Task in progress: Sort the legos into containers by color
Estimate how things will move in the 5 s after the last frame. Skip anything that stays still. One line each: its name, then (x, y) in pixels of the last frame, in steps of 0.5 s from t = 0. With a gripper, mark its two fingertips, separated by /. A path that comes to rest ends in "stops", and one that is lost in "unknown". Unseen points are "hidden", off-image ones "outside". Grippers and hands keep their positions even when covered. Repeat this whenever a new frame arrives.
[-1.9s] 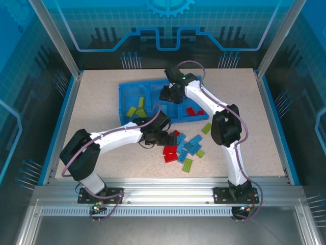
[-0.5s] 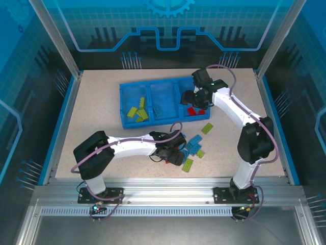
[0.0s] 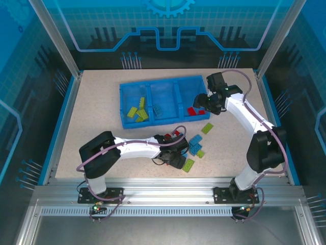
long red brick: (172, 159) hidden hidden hidden hidden (190, 108) (192, 108) (192, 109) (193, 106) stops
robot's left gripper: (166, 157)/(179, 163) (164, 157)/(177, 164) (165, 157)/(173, 162) (164, 158)/(169, 160) (167, 143)/(173, 146) (189, 114)/(195, 116) (189, 109)/(194, 110) (188, 104)/(196, 106) (174, 104)/(191, 106) (140, 112)/(158, 111) (134, 124)/(151, 122)
robot's right gripper: (197, 106)/(209, 110) (199, 107)/(211, 112) (201, 107)/(213, 112) (203, 108)/(215, 113) (206, 107)/(218, 112) (205, 109)/(215, 112) (204, 112)/(206, 112) (201, 116)/(211, 117) (198, 126)/(210, 129) (187, 155)/(200, 158) (181, 152)/(192, 155)

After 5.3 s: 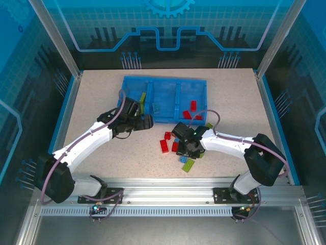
long blue brick: (184, 157) (178, 140) (172, 123) (166, 104) (171, 104) stops
long green brick: (188, 165) (188, 165) (188, 165) (188, 165) (188, 165) hidden hidden hidden hidden (139, 105) (139, 108)
robot's left gripper: (131, 124)/(149, 122) (129, 124)/(147, 121) (126, 131)/(144, 127) (127, 141)/(144, 136) (147, 148)/(164, 152) (178, 158)/(192, 168) (183, 161)/(191, 168) (183, 160)/(188, 163) (148, 109)/(154, 110) (136, 103)/(141, 102) (134, 102)/(142, 100)
robot's right gripper: (181, 153)/(189, 155) (181, 151)/(186, 152) (170, 115)/(175, 116) (159, 100)/(171, 102) (183, 120)/(199, 119) (223, 129)/(237, 135) (222, 132)/(236, 138) (217, 135)/(230, 141) (204, 129)/(216, 136) (201, 126)/(212, 131) (201, 127)/(211, 131)

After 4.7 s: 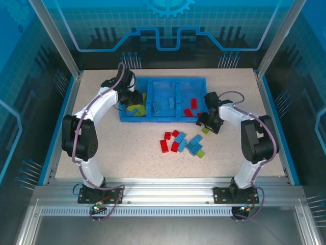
long green brick: (207, 128) (207, 128) (183, 116) (160, 104) (144, 97) (140, 96) (135, 95) stops
long red brick: (164, 146) (164, 146) (164, 146) (164, 146) (164, 146) (164, 146) (164, 146) (164, 146) (161, 148) (158, 147) (179, 116)
robot's left gripper: (135, 103)/(140, 102) (133, 103)/(145, 100) (129, 105)/(145, 101) (118, 115)/(134, 109) (116, 129)/(131, 122) (134, 141)/(150, 136) (153, 147)/(169, 144) (154, 148)/(169, 144) (157, 147)/(163, 146) (155, 146)/(160, 145) (168, 120)/(174, 119)
robot's right gripper: (200, 125)/(211, 130) (202, 128)/(211, 132) (207, 130)/(211, 132) (172, 101)/(176, 101) (139, 96)/(143, 97) (134, 97)/(146, 99) (162, 96)/(176, 99) (197, 111)/(212, 115) (207, 115)/(221, 120) (207, 121)/(222, 126) (199, 132)/(213, 134)

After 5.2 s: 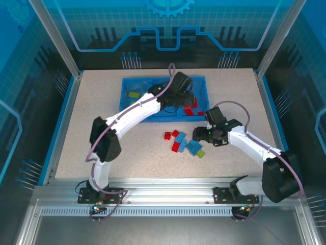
long red brick: (187, 104) (191, 102) (194, 104) (197, 107) (200, 110) stops
small red brick: (168, 135) (168, 135) hidden hidden hidden hidden hidden hidden (194, 104) hidden (191, 108)
robot's left gripper: (184, 101)/(190, 100) (185, 97)/(193, 96) (174, 97)/(190, 93) (144, 117)/(159, 110) (124, 128)/(138, 118) (118, 134)/(131, 123) (117, 135)/(130, 124) (117, 137)/(130, 126) (126, 141)/(140, 132) (148, 143)/(165, 141) (175, 136)/(188, 141)
robot's right gripper: (196, 137)/(210, 139) (192, 144)/(206, 144) (180, 151)/(194, 146) (162, 148)/(174, 140) (162, 143)/(171, 134) (165, 141)/(170, 132) (167, 137)/(169, 133) (166, 128)/(168, 125) (192, 100)/(195, 100) (187, 105)/(200, 105) (209, 113)/(223, 116)

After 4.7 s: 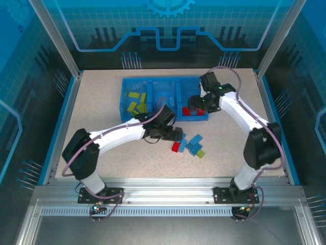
long blue brick: (182, 145) (182, 145) (182, 145) (182, 144) hidden (166, 98) (166, 103) (167, 106) hidden (167, 106) (167, 106)
small green brick: (200, 154) (200, 154) (200, 154) (200, 154) (200, 154) hidden hidden hidden (158, 117) hidden (129, 113)
robot's left gripper: (161, 135)/(178, 137) (177, 139)/(188, 145) (180, 142)/(186, 146) (183, 142)/(186, 144) (176, 121)/(180, 123) (162, 93)/(166, 92) (160, 99)/(169, 96) (151, 97)/(167, 91) (130, 123)/(147, 118) (119, 142)/(136, 136) (132, 148)/(150, 146)
robot's right gripper: (192, 107)/(206, 108) (214, 116)/(229, 120) (219, 118)/(233, 123) (214, 140)/(228, 144) (204, 153)/(217, 154) (197, 161)/(211, 159) (197, 156)/(206, 154) (196, 153)/(200, 152) (170, 127)/(173, 126) (137, 102)/(141, 102) (130, 103)/(142, 104)

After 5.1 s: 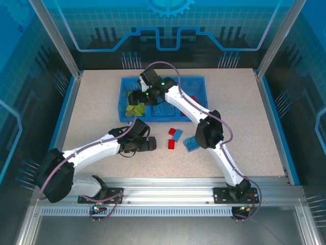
red brick: (171, 144) (171, 144) (172, 145) (172, 145) hidden (184, 107) stops
robot's left gripper: (134, 147)/(152, 145) (159, 142)/(175, 144) (169, 143)/(178, 144) (172, 139)/(178, 140) (182, 101)/(188, 101) (179, 105)/(184, 104) (178, 102)/(185, 101) (172, 105)/(184, 103) (154, 118)/(168, 116) (140, 124)/(155, 119) (133, 131)/(149, 127)
robot's right gripper: (131, 104)/(143, 104) (162, 98)/(178, 99) (199, 110)/(216, 113) (205, 128)/(222, 132) (202, 140)/(218, 143) (199, 149)/(215, 151) (196, 151)/(212, 152) (194, 152)/(210, 152) (186, 149)/(201, 146) (183, 146)/(193, 143) (162, 107)/(172, 107)

